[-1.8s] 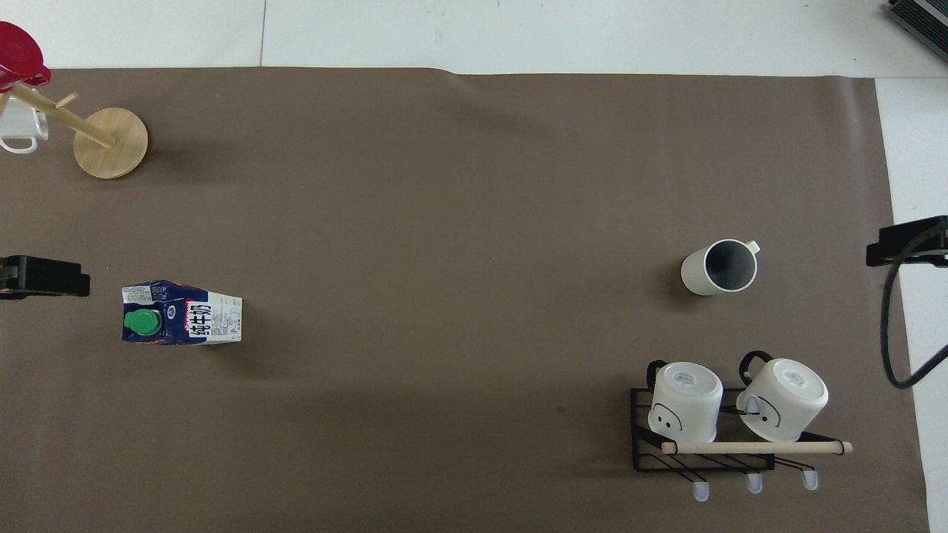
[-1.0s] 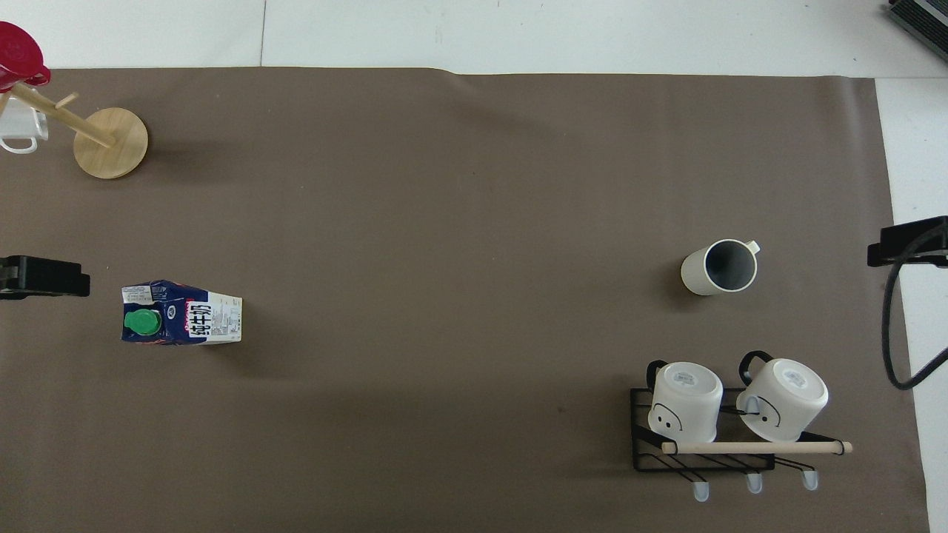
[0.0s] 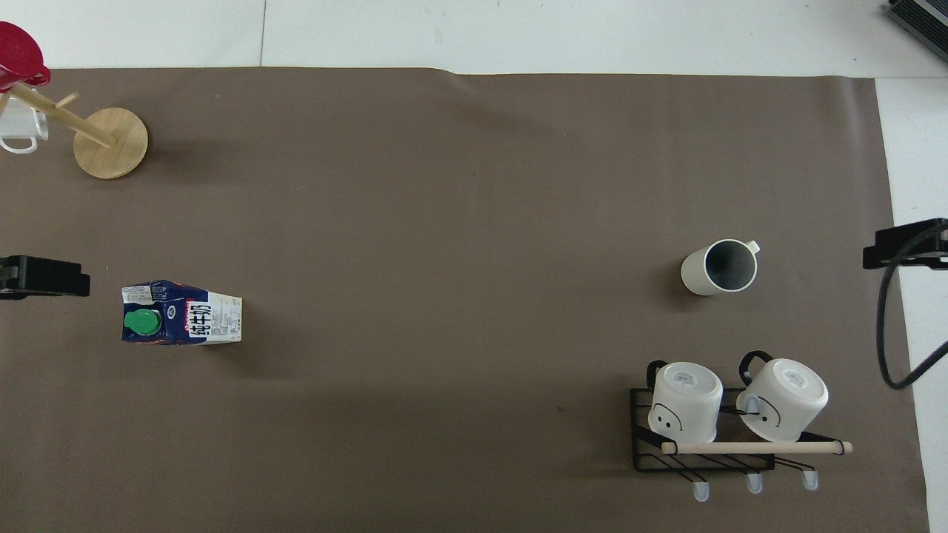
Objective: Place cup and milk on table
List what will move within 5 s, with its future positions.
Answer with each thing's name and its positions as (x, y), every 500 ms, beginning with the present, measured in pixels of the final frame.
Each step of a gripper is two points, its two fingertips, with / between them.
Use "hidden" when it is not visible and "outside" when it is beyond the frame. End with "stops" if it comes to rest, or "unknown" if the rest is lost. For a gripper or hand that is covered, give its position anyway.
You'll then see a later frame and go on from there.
white cup with dark interior: (720, 268) (720, 268) (720, 268) (720, 268) (720, 268) (720, 268) (721, 258) (706, 243) (647, 243) hidden hidden
robot's right gripper: outside/(872, 258) (937, 266)/(852, 253) (827, 262)/(755, 252) (751, 261)/(691, 254) (731, 270)/(676, 266) (715, 268)/(675, 268) (695, 263)/(693, 263) (694, 238)/(692, 238) (612, 241)/(610, 241) (533, 260)/(530, 260) (482, 281)/(480, 281)

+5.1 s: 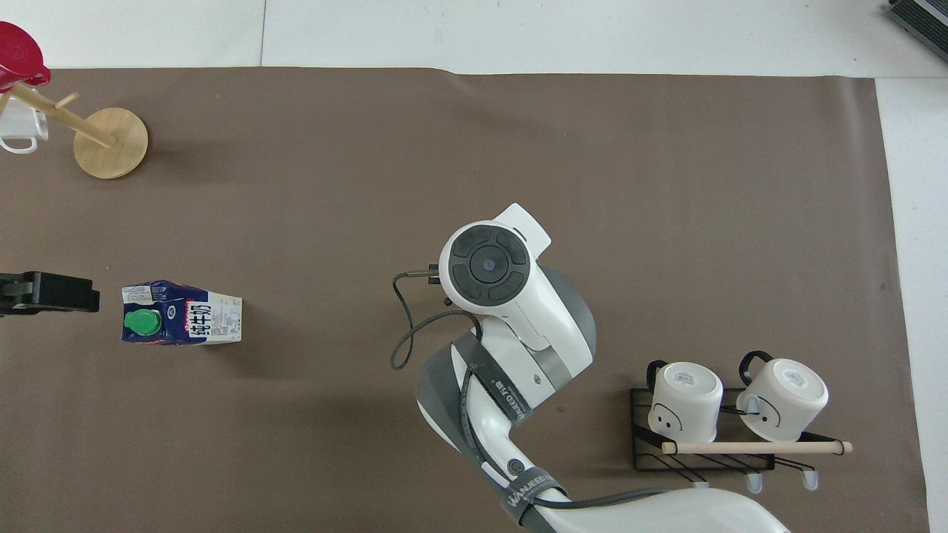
blue milk carton with green cap: (182, 314) (182, 314) (182, 314) (182, 314) (182, 314) (182, 314) (182, 314) (182, 314) (180, 308) (187, 301) (232, 293)
robot's left gripper: (88, 300)/outside (118, 302)/(36, 307) (148, 307)/(74, 311) (167, 309)/(97, 311) (185, 314)/(119, 312) (187, 304)/(120, 300) (188, 306)/(122, 301) (185, 308)/(130, 303) (177, 307)/(142, 304) (171, 292)/(135, 290) (221, 287)/(185, 288)
robot's right gripper: (475, 277)/(473, 277) (462, 285)/(459, 286) (461, 289)/(459, 289) (462, 289)/(459, 290) (478, 287)/(440, 292) (506, 266)/(446, 270) (618, 251)/(551, 245) (773, 228)/(705, 212) (895, 236)/(821, 217) outside/(887, 224) outside/(879, 241)

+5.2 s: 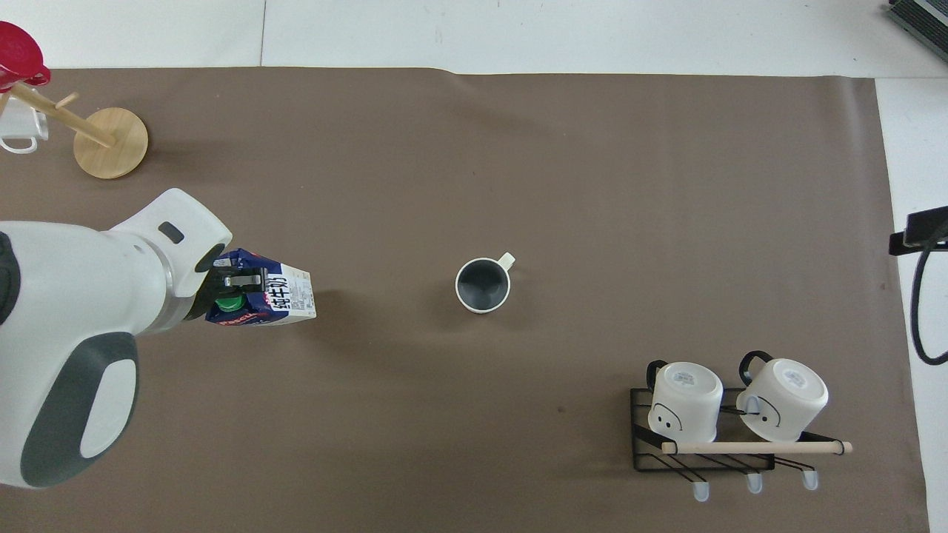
blue milk carton with green cap: (259, 290) (324, 286) (357, 280) (387, 272) stops
robot's left gripper: (253, 281)/(217, 283) (320, 275)/(286, 279) (355, 263)/(322, 268) (386, 260)/(352, 264) (394, 263)/(361, 268) (400, 261)/(358, 268) (412, 258)/(350, 267) (394, 253)/(326, 263) (284, 240)/(203, 241) (163, 242)/(76, 245) (134, 243)/(50, 247)
robot's right gripper: outside/(896, 245) outside/(897, 240) outside/(872, 238) outside/(864, 237) outside/(868, 235) outside/(870, 235) outside/(868, 236) stops

